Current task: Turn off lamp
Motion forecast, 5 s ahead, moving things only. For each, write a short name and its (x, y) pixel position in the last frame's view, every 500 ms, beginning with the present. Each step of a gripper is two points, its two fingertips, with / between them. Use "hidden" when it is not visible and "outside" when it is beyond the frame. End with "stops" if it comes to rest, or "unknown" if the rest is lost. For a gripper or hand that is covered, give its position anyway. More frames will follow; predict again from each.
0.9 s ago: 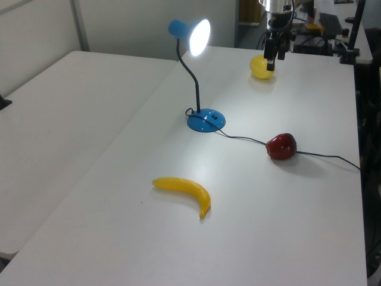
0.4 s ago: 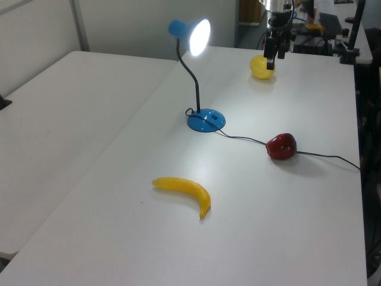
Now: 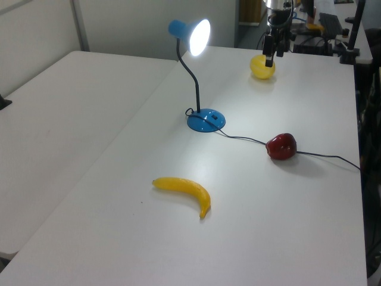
gripper: (279, 57)/(269, 66) (274, 64)/(272, 66) (264, 66)/(264, 66) (245, 81)/(245, 81) (223, 103)/(223, 103) (220, 113)/(220, 114) (220, 117)/(220, 117) (216, 113)/(216, 113) (217, 116)/(217, 116) (216, 119)/(216, 119) (220, 120)/(220, 120)

